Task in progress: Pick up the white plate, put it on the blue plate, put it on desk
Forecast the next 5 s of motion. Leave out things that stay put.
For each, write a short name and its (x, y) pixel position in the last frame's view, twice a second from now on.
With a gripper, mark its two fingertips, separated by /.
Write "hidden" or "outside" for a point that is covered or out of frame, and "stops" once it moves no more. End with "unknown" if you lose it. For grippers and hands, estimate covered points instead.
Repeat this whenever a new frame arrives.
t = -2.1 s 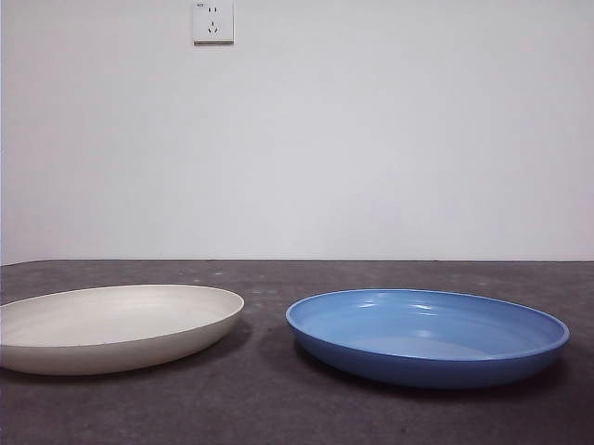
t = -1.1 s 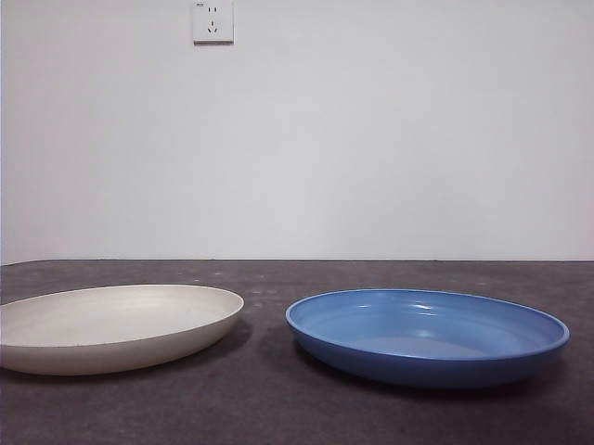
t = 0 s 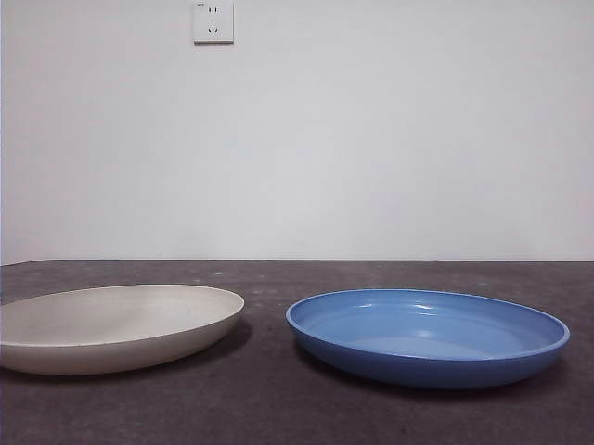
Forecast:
white plate: (111, 328) (111, 328) (111, 328) (111, 328) (111, 328) (111, 328) (111, 328) (111, 328) (112, 326) (115, 314) (125, 270)
left gripper: outside outside outside (55, 120)/(0, 162) (65, 212)/(0, 255) (73, 247)/(0, 290) (75, 270)/(0, 313) (64, 287)/(0, 323) (38, 307)/(3, 327) (24, 326)/(13, 333) (33, 265)/(24, 274)

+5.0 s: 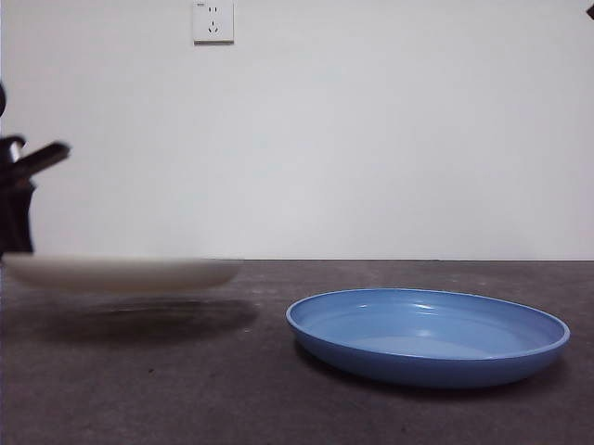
white plate: (122, 273) (203, 193) (345, 193) (438, 265) (435, 289) (422, 320) stops
left gripper: (30, 269)/(20, 277) (109, 198)/(105, 210) (230, 204)/(227, 217) (306, 262)/(300, 276) (308, 271)/(298, 283) (354, 256)/(272, 297) (285, 186)/(188, 220) (232, 87)/(131, 129) outside outside outside
right gripper: outside outside outside outside outside outside outside outside (552, 91)/(592, 139) (491, 176)/(584, 223) (463, 253)/(560, 298)

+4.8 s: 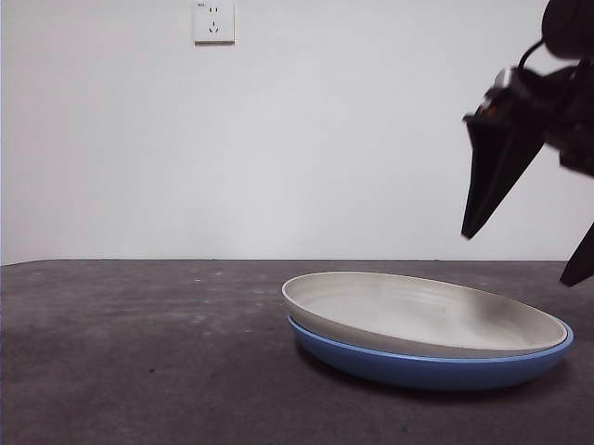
white plate: (422, 320) (422, 320) (420, 320) (419, 321) (418, 306) (385, 257) (322, 246) (285, 284) (280, 308) (280, 311) (280, 312)
blue plate: (430, 340) (430, 340) (427, 341) (426, 342) (425, 327) (391, 278) (326, 268) (289, 305) (285, 327) (285, 330) (285, 332)
right gripper: (466, 237)/(564, 284) (459, 280)/(552, 322) (499, 310)/(545, 329) (524, 329)/(541, 332) (521, 304)/(536, 307) (486, 255)/(501, 257) (426, 252)/(440, 254) (392, 288)/(406, 289) (388, 291)/(412, 296) (389, 223)/(459, 248) (475, 111)/(535, 150)

